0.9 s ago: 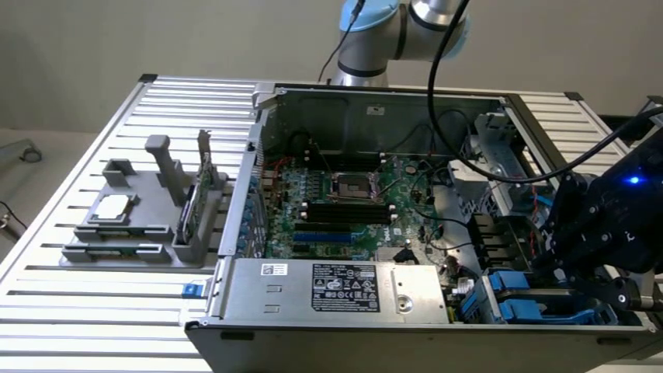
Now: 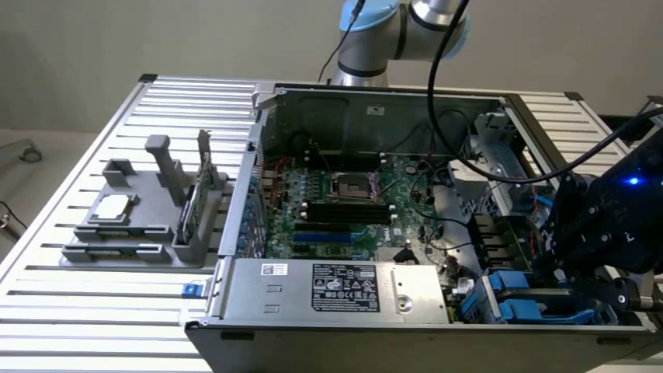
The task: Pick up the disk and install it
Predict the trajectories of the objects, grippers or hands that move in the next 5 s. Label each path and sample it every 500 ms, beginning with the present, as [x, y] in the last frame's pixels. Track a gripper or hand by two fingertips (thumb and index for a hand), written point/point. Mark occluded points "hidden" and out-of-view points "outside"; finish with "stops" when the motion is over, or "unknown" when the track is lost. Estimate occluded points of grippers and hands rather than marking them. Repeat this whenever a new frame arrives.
black robot hand: [547, 301]/[532, 277] [546, 301]/[532, 277] [545, 302]/[531, 277] [544, 303]/[530, 278] [542, 303]/[532, 279] [541, 304]/[533, 280] [540, 304]/[534, 281] [539, 304]/[534, 282] [544, 299]/[533, 280] [564, 286]/[538, 279] [563, 282]/[538, 275]
gripper: [544, 275]/[542, 269] [544, 275]/[542, 269] [544, 275]/[542, 269] [543, 275]/[541, 269] [543, 275]/[541, 269] [542, 276]/[540, 270] [541, 277]/[539, 269] [544, 285]/[537, 261] [550, 284]/[540, 254] [557, 277]/[547, 247] [557, 272]/[547, 242]

